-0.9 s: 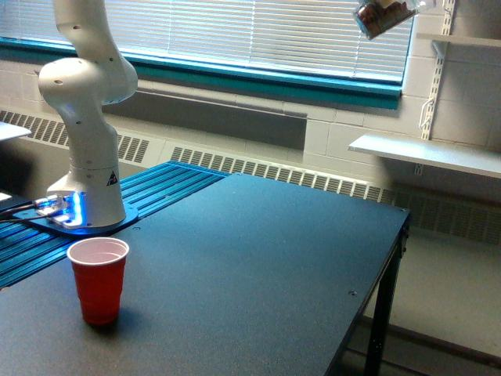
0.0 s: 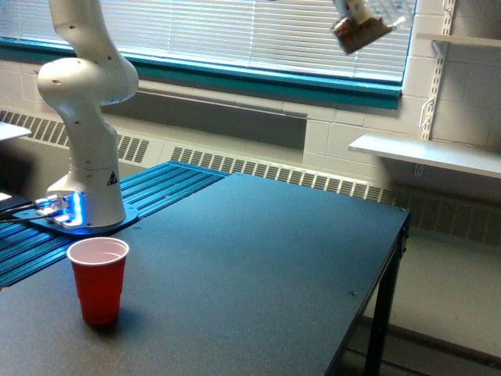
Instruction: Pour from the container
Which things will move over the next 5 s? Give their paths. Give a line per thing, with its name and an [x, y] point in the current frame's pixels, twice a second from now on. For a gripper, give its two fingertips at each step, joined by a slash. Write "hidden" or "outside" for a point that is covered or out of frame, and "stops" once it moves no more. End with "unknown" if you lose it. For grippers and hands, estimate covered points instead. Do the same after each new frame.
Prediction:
clear plastic container: [369, 16] [322, 41] [258, 56] [202, 81] [149, 106] [124, 119] [109, 138] [99, 152] [92, 164] [87, 174] [84, 184]
brown almonds: [360, 34] [310, 59] [245, 76] [187, 100] [136, 122] [112, 133] [102, 149] [94, 160] [86, 171] [82, 180] [78, 190]
gripper: [367, 24]/[367, 25] [320, 46]/[322, 48] [255, 68]/[258, 69] [189, 90]/[192, 91] [144, 116]/[148, 117] [114, 128]/[119, 129] [100, 144]/[104, 145] [90, 157]/[94, 158] [79, 165]/[84, 167] [73, 175]/[77, 176] [70, 181]/[75, 183]

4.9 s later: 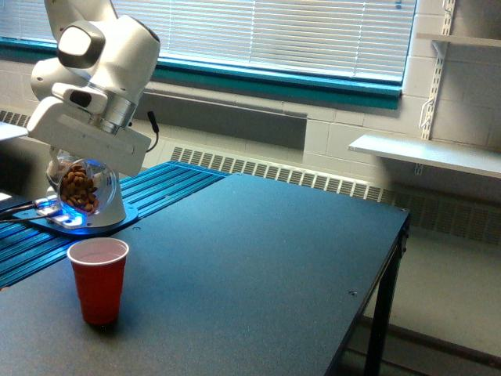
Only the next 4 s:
clear plastic container: [84, 183] [87, 191] [89, 195] [88, 195] [86, 192] [85, 190] [81, 187] stops
brown almonds: [78, 189] [81, 195] [83, 200] [83, 202] [81, 201] [81, 201] [76, 199] [75, 204] hidden
gripper: [70, 180]/[74, 182] [73, 188]/[77, 190] [77, 191]/[81, 193] [75, 190]/[79, 192] [75, 188]/[79, 190] [75, 185]/[79, 187] [70, 182]/[74, 184] [68, 180]/[72, 182] [70, 177]/[73, 179]

